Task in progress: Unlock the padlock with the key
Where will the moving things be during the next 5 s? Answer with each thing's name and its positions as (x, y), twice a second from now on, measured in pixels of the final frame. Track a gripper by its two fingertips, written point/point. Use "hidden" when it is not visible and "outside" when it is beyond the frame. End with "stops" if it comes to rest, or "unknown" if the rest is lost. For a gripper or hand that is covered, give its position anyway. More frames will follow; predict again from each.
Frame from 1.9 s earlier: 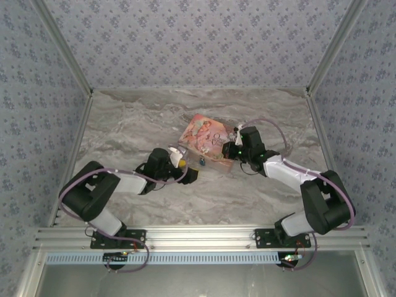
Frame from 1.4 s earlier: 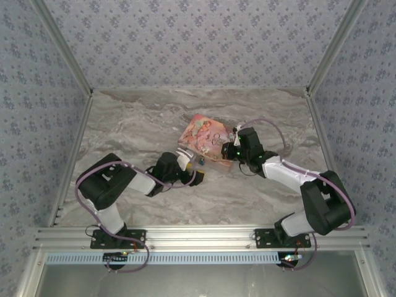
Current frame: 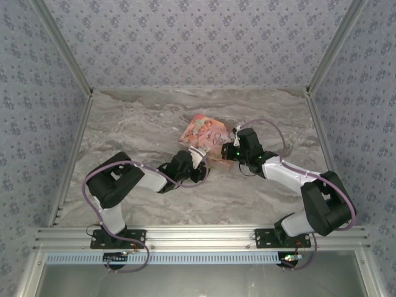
pink storybook-print box: (208, 142) (208, 142) (209, 141) (211, 141) (216, 139) (220, 139) (220, 139) (220, 139) (208, 141) (196, 143) (196, 143)
small blue padlock: hidden hidden hidden hidden hidden hidden (211, 160) (211, 160) (196, 160) (182, 160) hidden
small silver key: hidden hidden hidden hidden hidden hidden (212, 164) (212, 164) (198, 164) (184, 164) hidden
robot's left gripper: (200, 162)/(208, 168) (203, 162)/(207, 165) (203, 163)/(206, 165) (205, 163)/(208, 164) (206, 164)/(208, 165) (208, 157)/(211, 158) (188, 145)/(205, 147) (178, 141)/(199, 142) (163, 145)/(183, 143) (152, 142)/(172, 140) (166, 156)/(180, 157)
robot's right gripper: (223, 149)/(223, 149) (222, 150)/(222, 150) (222, 150)/(222, 150) (228, 150)/(228, 150) (236, 162)/(236, 162) (235, 169)/(235, 169) (236, 165)/(237, 165) (237, 166)/(237, 166) (238, 166)/(238, 166) (236, 166)/(236, 166) (230, 166)/(231, 166)

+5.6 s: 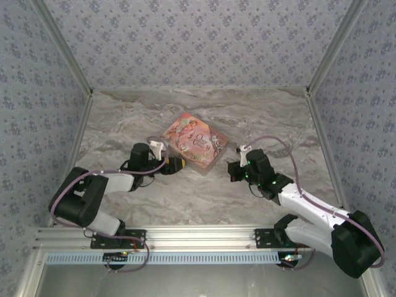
robot's left gripper: (176, 162)/(184, 162) (177, 160)/(184, 161) (177, 159)/(184, 161) (176, 159)/(183, 161) (177, 159)/(184, 161) (178, 158)/(184, 160) (180, 159)/(186, 161) (183, 161)/(188, 163) (183, 159)/(188, 160) (185, 160)/(190, 161) (186, 161)/(190, 162)

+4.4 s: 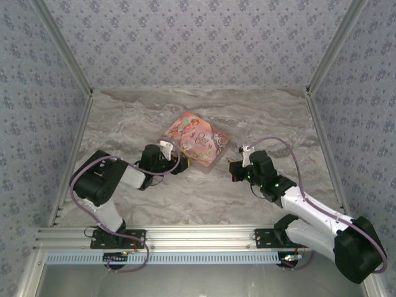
robot's left gripper: (185, 160)/(189, 161) (186, 161)/(190, 162) (185, 161)/(190, 161) (186, 159)/(189, 159) (187, 158)/(191, 157) (189, 159)/(191, 158) (191, 157)/(193, 156) stops
robot's right gripper: (230, 164)/(230, 164) (230, 164)/(230, 164) (230, 165)/(230, 165) (230, 165)/(230, 165) (225, 170)/(225, 170) (217, 169)/(218, 169) (206, 171)/(207, 171) (202, 166)/(202, 166) (201, 163)/(201, 163) stops

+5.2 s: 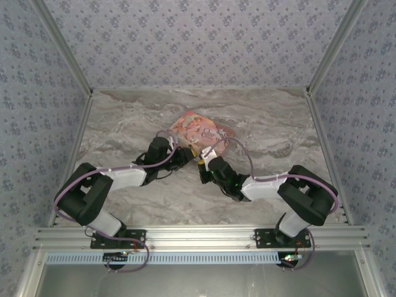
robot's left gripper: (193, 157)/(194, 155) (192, 156)/(194, 155) (193, 156)/(195, 155) (193, 156)/(195, 155) (193, 156)/(195, 154) (193, 155)/(195, 153) (193, 154)/(195, 152) (193, 153)/(195, 151) (194, 151)/(196, 149) (197, 154)/(199, 152) (200, 160)/(204, 156)
robot's right gripper: (200, 162)/(201, 162) (200, 162)/(201, 162) (201, 162)/(201, 162) (200, 162)/(200, 161) (200, 161)/(200, 161) (199, 159)/(200, 159) (199, 158)/(199, 158) (199, 157)/(199, 157) (198, 154)/(198, 153) (201, 157)/(202, 157) (204, 163)/(204, 163)

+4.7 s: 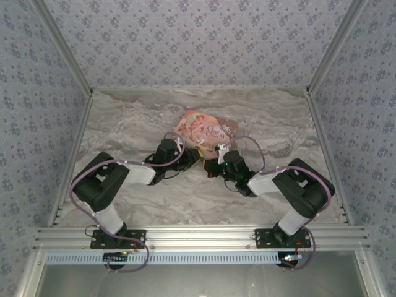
robot's left gripper: (200, 158)/(202, 156) (198, 162)/(203, 156) (193, 163)/(197, 155) (197, 161)/(198, 156) (197, 158)/(198, 157) (198, 157)/(198, 157) (197, 159)/(197, 158) (198, 156)/(198, 156) stops
robot's right gripper: (204, 161)/(204, 161) (204, 163)/(204, 163) (201, 164)/(201, 164) (201, 164)/(201, 164) (200, 162)/(203, 164) (207, 161)/(218, 157) (213, 168)/(221, 154) (207, 170)/(209, 161) (203, 164)/(204, 159) (204, 161)/(205, 158) (204, 159)/(204, 159)

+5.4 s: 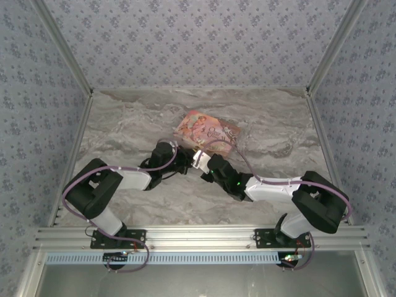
pink storybook-print box: (207, 135) (207, 135) (207, 136) (208, 137) (209, 138) (209, 139) (213, 136) stops
small blue padlock: hidden hidden (202, 159) (202, 161) (202, 163) (202, 163) (209, 159) (211, 158) (211, 157) hidden hidden
robot's left gripper: (199, 155)/(199, 155) (198, 157)/(199, 155) (192, 159)/(195, 151) (171, 149)/(178, 139) (161, 143)/(172, 131) (170, 140)/(184, 130) (181, 145)/(193, 135) (183, 147)/(195, 139) (179, 145)/(191, 136) (180, 151)/(193, 142) (183, 150)/(193, 142)
robot's right gripper: (203, 159)/(203, 159) (202, 161)/(202, 161) (203, 166)/(204, 166) (207, 168)/(208, 168) (215, 167)/(223, 172) (214, 159)/(227, 166) (216, 150)/(229, 157) (222, 151)/(234, 154) (210, 164)/(221, 163) (208, 158)/(219, 157) (207, 153)/(217, 152)

